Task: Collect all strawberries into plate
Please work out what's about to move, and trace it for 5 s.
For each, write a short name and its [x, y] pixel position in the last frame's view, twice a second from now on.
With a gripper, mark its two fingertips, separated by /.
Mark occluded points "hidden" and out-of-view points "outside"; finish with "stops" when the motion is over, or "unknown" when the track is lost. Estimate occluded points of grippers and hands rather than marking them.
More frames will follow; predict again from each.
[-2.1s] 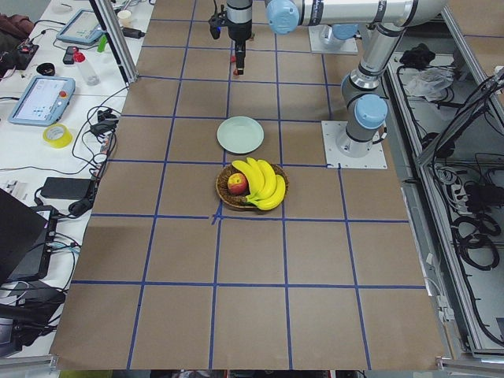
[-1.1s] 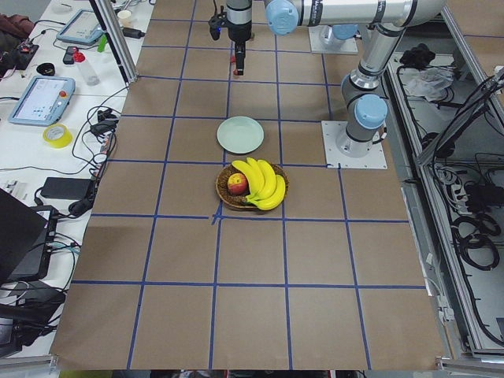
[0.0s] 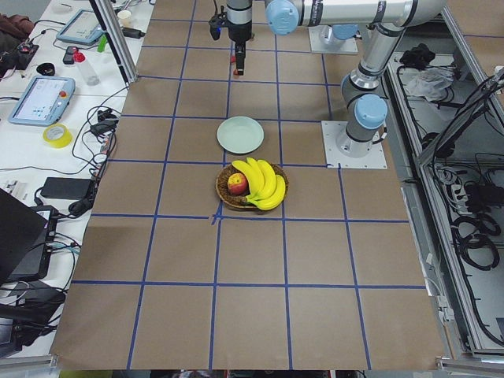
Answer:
robot's right gripper: outside outside outside outside [235, 7]/outside [237, 44]/[240, 34] [233, 64]/[236, 54] [232, 70]/[235, 60] [234, 73]/[236, 62] [237, 77]/[239, 67] [237, 77]/[239, 70]

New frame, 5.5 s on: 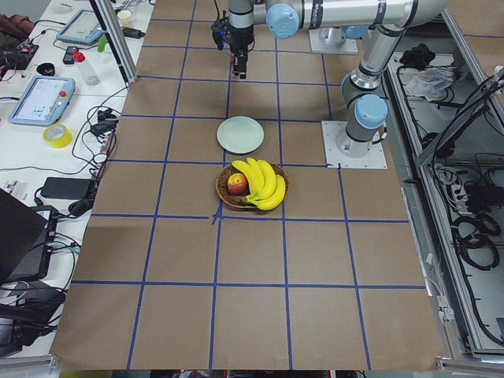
red strawberry: [235, 72] hidden [248, 98] [249, 101] [250, 105] stops
robot's right gripper: [236, 76]/[237, 72] [242, 90]/[242, 87] [250, 101]/[250, 99] [251, 101]/[251, 96] [240, 77]/[240, 67] [232, 60]/[231, 48] [233, 60]/[232, 49] [237, 64]/[236, 54] [237, 65]/[236, 58] [235, 63]/[235, 59] [239, 70]/[239, 68]

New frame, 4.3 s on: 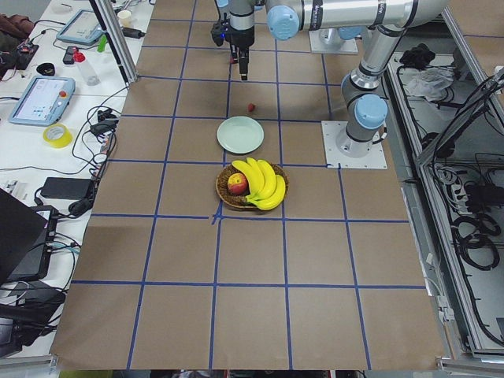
red strawberry: [234, 60] [235, 64] [242, 74] [252, 89] stops
robot's right gripper: [236, 64]/[235, 58] [236, 64]/[236, 60] [249, 83]/[249, 80] [256, 93]/[255, 90] [252, 85]/[250, 76] [243, 55]/[242, 43] [243, 36]/[244, 23] [246, 36]/[248, 25] [249, 40]/[250, 31] [251, 42]/[252, 35] [251, 41]/[252, 36]

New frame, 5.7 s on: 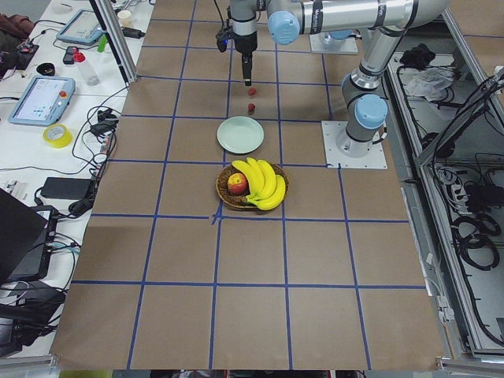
robot's left gripper: [249, 87]/[249, 72] [249, 86]/[249, 72] [249, 86]/[249, 72] [249, 87]/[249, 73] [249, 88]/[249, 73] [247, 89]/[246, 73] [235, 95]/[233, 79] [223, 96]/[223, 80] [223, 92]/[225, 76] [230, 96]/[232, 81] [235, 99]/[237, 84]
robot's right gripper: [246, 46]/[246, 43] [244, 72]/[243, 71] [243, 88]/[243, 87] [241, 88]/[242, 85] [239, 70]/[239, 64] [240, 39]/[241, 29] [238, 6]/outside outside outside outside outside

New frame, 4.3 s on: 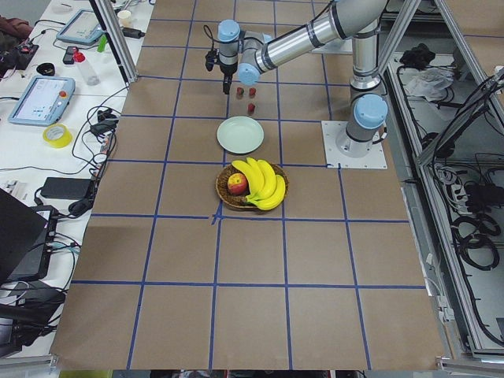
red strawberry: [239, 91] [239, 91] [239, 91] [238, 90] [231, 88] [226, 93] [224, 117] [224, 133] [227, 136] [231, 138] [233, 140]
robot's left gripper: [227, 95]/[229, 79] [233, 99]/[235, 83] [238, 99]/[240, 84] [239, 98]/[241, 87] [237, 95]/[238, 89] [221, 92]/[221, 86] [214, 117]/[216, 111] [230, 141]/[232, 136] [233, 144]/[235, 136] [227, 136]/[230, 119] [232, 110]/[226, 96]

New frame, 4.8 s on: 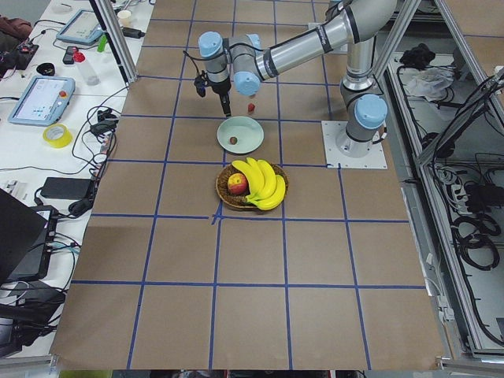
red strawberry: [251, 107] [251, 107] [251, 107] [251, 107] [251, 107] [246, 104] [242, 104] [240, 113] [238, 122] [240, 131] [243, 143]
robot's left gripper: [229, 118]/[226, 102] [239, 99]/[227, 87] [249, 102]/[235, 93] [253, 107]/[240, 98] [257, 110]/[244, 102] [253, 109]/[247, 105] [243, 103]/[238, 100] [237, 109]/[234, 106] [242, 126]/[239, 122] [243, 133]/[240, 128] [243, 134]/[237, 122]

